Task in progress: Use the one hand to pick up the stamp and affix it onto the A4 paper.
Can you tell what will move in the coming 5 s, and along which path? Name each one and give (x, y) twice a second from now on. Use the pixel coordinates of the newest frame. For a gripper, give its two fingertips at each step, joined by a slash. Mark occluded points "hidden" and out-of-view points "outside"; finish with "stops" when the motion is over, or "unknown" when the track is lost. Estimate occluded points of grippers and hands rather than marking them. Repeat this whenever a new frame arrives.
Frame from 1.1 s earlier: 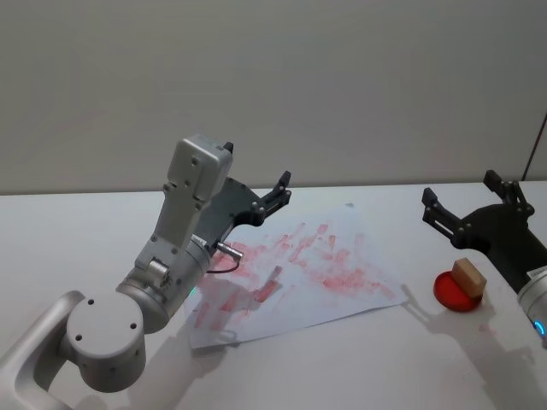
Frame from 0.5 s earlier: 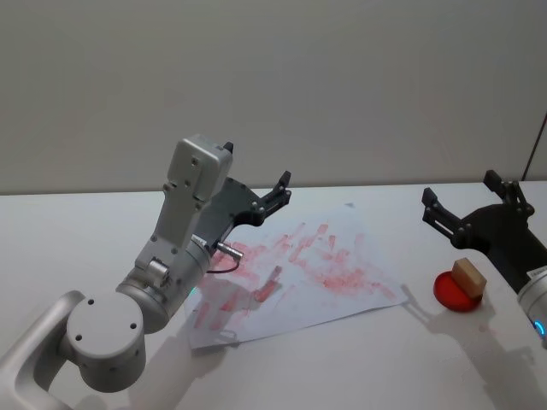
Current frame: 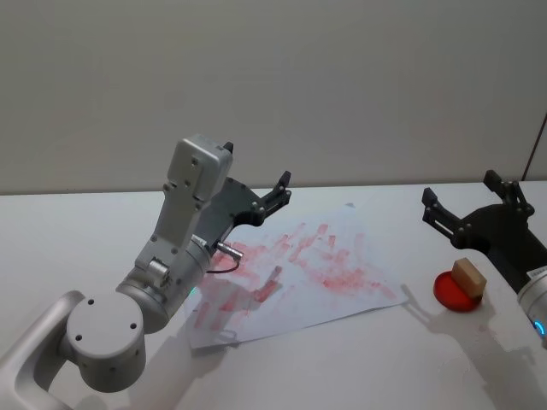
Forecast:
wooden stamp: (468, 278) (468, 278) (468, 278) (468, 278) (468, 278) (465, 278) (456, 272) (436, 251) (416, 230) (367, 231) (338, 265)
robot's right gripper: (427, 196)/(484, 178) (433, 208)/(492, 191) (449, 248)/(508, 234) (450, 268)/(506, 254) (437, 277)/(490, 262) (436, 278)/(476, 266) (447, 275)/(462, 271) (443, 263)/(455, 259) (405, 226)/(416, 220) (354, 228)/(363, 221) (328, 265)/(336, 258)

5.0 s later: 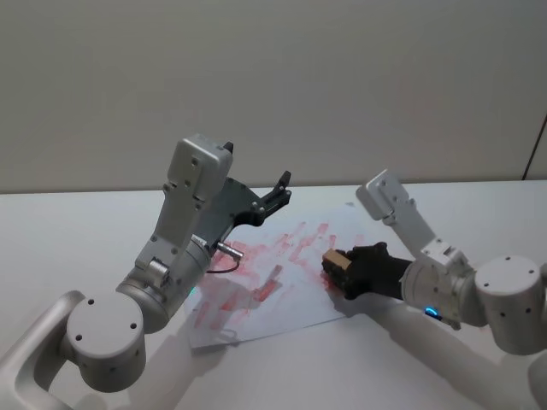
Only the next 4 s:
wooden stamp: (337, 267) (333, 268) (340, 248) (363, 196) (425, 210) (452, 249) (462, 275) (459, 283) (460, 284)
robot's right gripper: (328, 267)/(335, 260) (324, 276)/(331, 268) (323, 246)/(331, 238) (355, 191)/(364, 183) (415, 208)/(427, 202) (447, 252)/(458, 247) (452, 274)/(463, 269) (444, 282)/(462, 274) (431, 289)/(472, 271)

